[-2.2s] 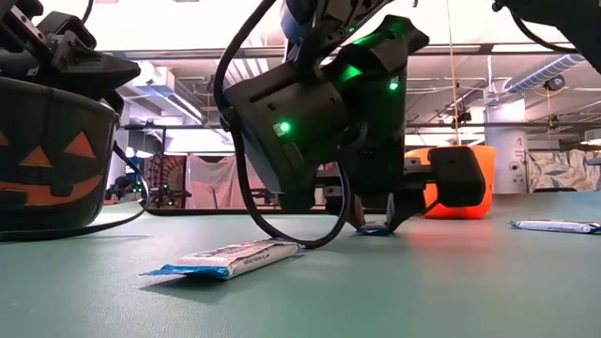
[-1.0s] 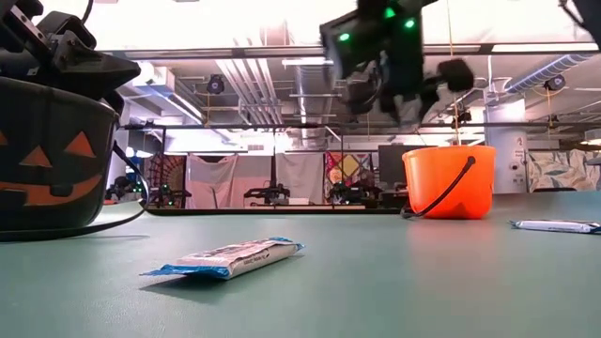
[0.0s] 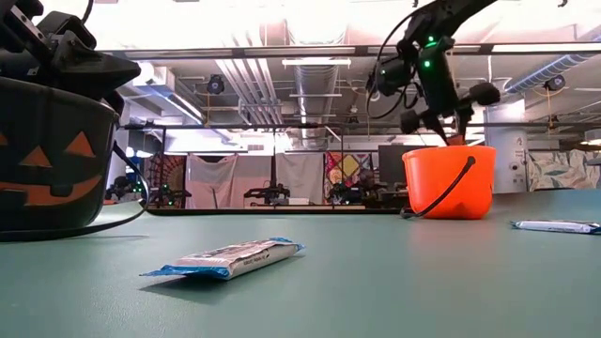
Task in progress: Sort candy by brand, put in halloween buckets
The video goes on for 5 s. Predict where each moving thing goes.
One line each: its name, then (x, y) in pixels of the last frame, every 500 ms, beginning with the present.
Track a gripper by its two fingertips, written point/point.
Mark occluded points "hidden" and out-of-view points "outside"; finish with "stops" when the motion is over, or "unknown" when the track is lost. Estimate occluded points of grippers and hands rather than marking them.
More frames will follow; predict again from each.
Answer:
white and blue candy bar: (231, 258) (231, 258) (231, 258) (231, 258) (231, 258) (231, 258) (231, 258) (231, 258) (231, 258) (249, 257) (338, 248)
robot's right gripper: (453, 143)/(462, 140) (445, 162)/(454, 161) (437, 170)/(451, 168) (435, 112)/(456, 110) (428, 80)/(452, 85) (420, 78)/(463, 90) (337, 42)/(388, 59) (266, 61)/(292, 73) (254, 96)/(260, 99) (259, 170)/(260, 170) (214, 237)/(214, 237)

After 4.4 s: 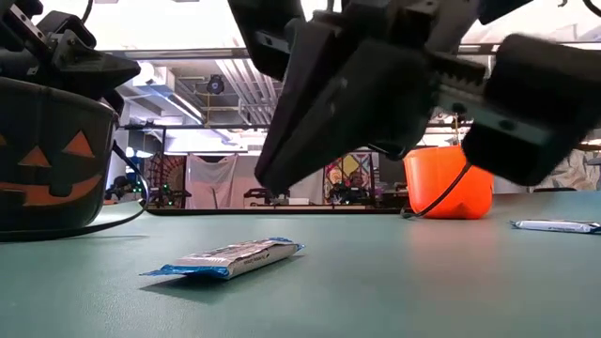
white and blue candy bar: (231, 258) (320, 250) (409, 241) (504, 233) (550, 231) stops
robot's right gripper: (267, 169)/(267, 169) (230, 226)/(230, 227) (371, 262)/(371, 262) (495, 200)/(495, 199) (446, 159)/(447, 159) (479, 187)/(513, 181) (504, 195)/(557, 187) (553, 173)/outside (513, 168)/(562, 165) (505, 219)/(556, 227) (511, 256)/(552, 250)

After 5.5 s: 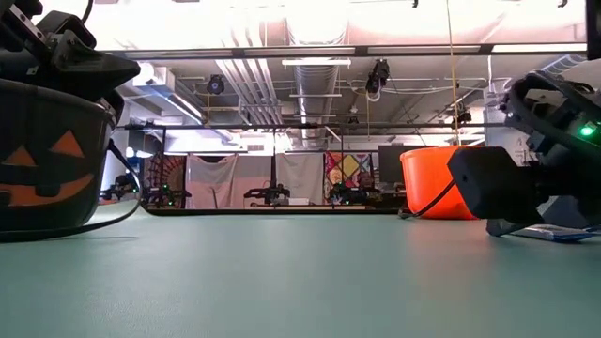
white and blue candy bar: (547, 232) (547, 232) (532, 198) (518, 164) (503, 130) (461, 106) (452, 136) hidden hidden hidden hidden
robot's right gripper: (513, 260)/(559, 255) (517, 260)/(551, 256) (519, 244)/(539, 243) (508, 169)/(525, 166) (484, 141)/(498, 136) (453, 111)/(465, 108) (446, 139)/(456, 136) (444, 163)/(454, 161) (440, 167)/(451, 166) (429, 157)/(449, 154) (415, 91)/(438, 87)

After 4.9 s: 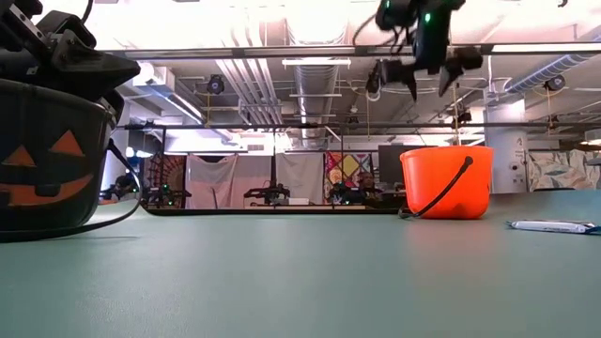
robot's right gripper: (416, 100)/(439, 96) (434, 85)/(463, 82) (439, 84)/(471, 85) (522, 118)/(561, 114) (572, 149)/outside (554, 182)/(587, 180) (552, 209)/(582, 202) (535, 219)/(568, 215) (520, 215)/(553, 213) (522, 214)/(554, 213) (539, 205)/(570, 203)

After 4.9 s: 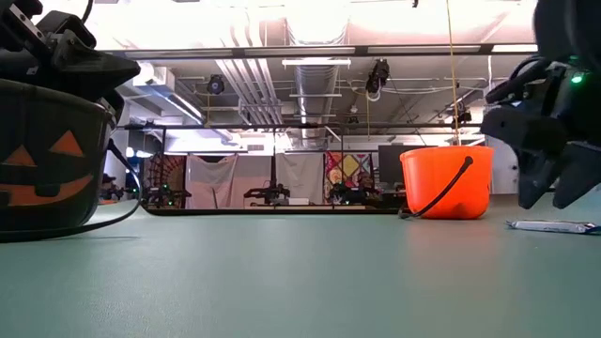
white and blue candy bar: (553, 226) (529, 227) (508, 228) (507, 228) (507, 228) (507, 228) (507, 228) (506, 228) (505, 227) (477, 228) (449, 229)
robot's right gripper: (528, 204)/(561, 203) (541, 227)/(570, 222) (485, 228)/(516, 228) (478, 210)/(510, 208) (513, 169)/(549, 171) (566, 187)/outside (556, 213)/(594, 208) (514, 224)/(551, 224) (464, 198)/(506, 204) (481, 223)/(523, 223) (407, 190)/(445, 195)

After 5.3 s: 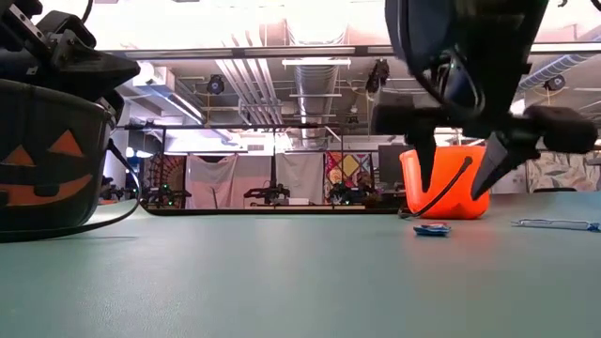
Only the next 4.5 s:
white and blue candy bar: (432, 229) (440, 231) (464, 228) (481, 192) (453, 118) (439, 136) hidden hidden hidden hidden
robot's right gripper: (431, 190)/(473, 195) (425, 254)/(465, 251) (452, 267)/(470, 265) (472, 182)/(489, 178) (441, 113)/(454, 112) (430, 137)/(440, 136) (436, 177)/(445, 176) (430, 166)/(448, 164) (470, 100)/(495, 97) (544, 162)/(565, 157)

